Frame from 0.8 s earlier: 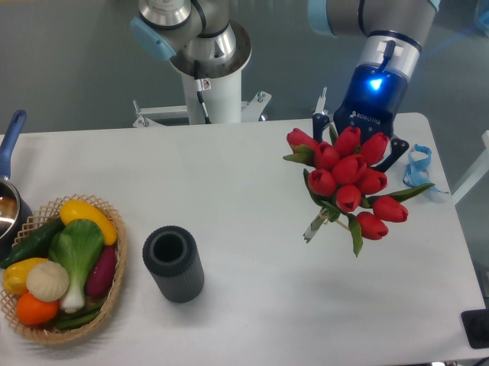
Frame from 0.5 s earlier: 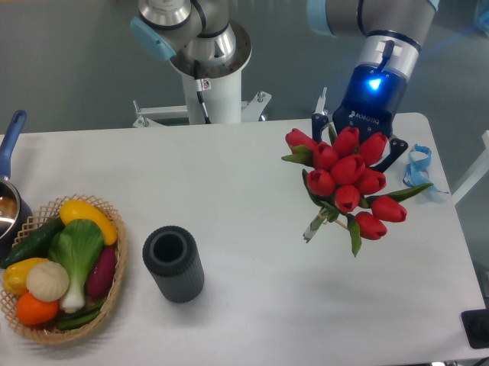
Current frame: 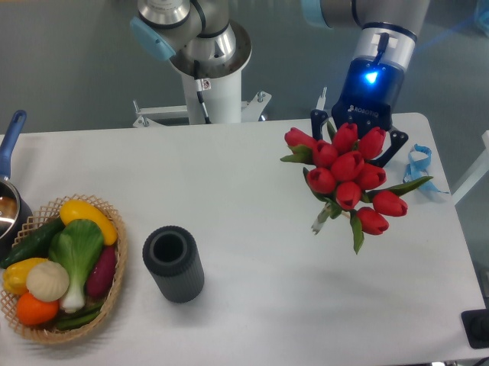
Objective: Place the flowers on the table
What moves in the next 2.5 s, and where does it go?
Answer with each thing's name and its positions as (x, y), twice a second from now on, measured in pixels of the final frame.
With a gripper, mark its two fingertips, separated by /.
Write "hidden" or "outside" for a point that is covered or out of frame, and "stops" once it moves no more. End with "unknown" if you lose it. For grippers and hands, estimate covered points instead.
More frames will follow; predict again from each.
red tulip bouquet: (348, 181) (351, 192) (317, 229) (314, 242) (310, 256) (307, 269)
gripper: (350, 193)/(324, 184) (365, 194)/(339, 190) (337, 220)/(317, 212) (333, 240)/(318, 229) (337, 254)/(314, 236) (358, 261)/(316, 244)

